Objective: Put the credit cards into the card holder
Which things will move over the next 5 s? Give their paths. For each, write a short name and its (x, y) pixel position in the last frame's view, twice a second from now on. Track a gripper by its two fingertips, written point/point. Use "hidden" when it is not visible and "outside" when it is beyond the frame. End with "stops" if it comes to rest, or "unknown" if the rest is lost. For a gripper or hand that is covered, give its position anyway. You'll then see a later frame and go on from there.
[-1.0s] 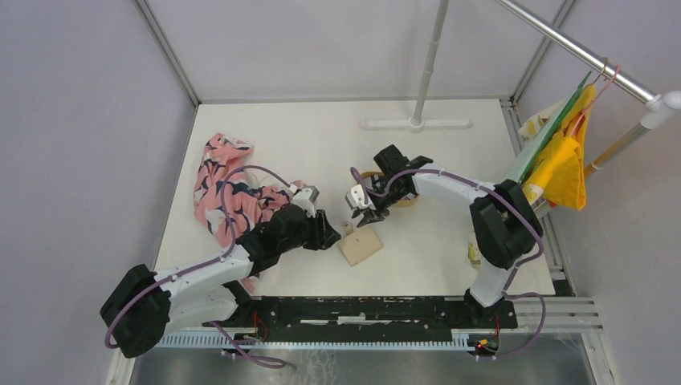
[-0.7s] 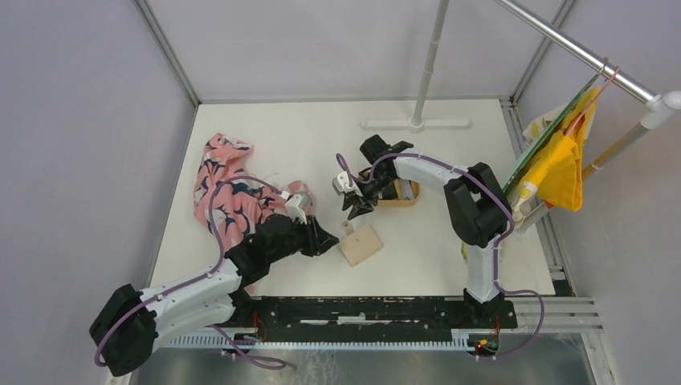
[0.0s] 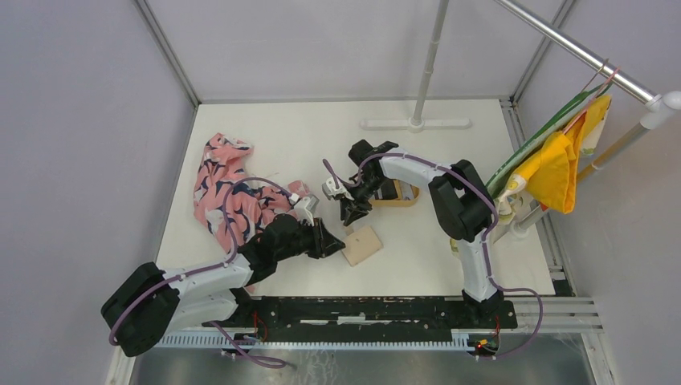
robot's right gripper: (345, 224)/(342, 220) (346, 224)/(345, 223) (347, 226)/(347, 226) (352, 230)/(352, 230) (358, 235)/(358, 235) (360, 239)/(360, 239) (361, 238)/(361, 237) (362, 236)/(362, 236) (362, 236)/(362, 236) (362, 241)/(362, 241) (362, 242)/(362, 242)

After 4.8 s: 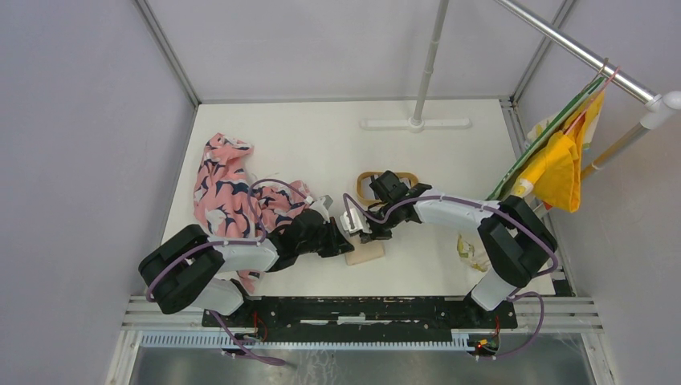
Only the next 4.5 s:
robot's left gripper: (352, 247)/(352, 247) (352, 247)/(352, 247) (347, 246)/(347, 246) (337, 241)/(337, 241) (324, 238)/(324, 238) stops

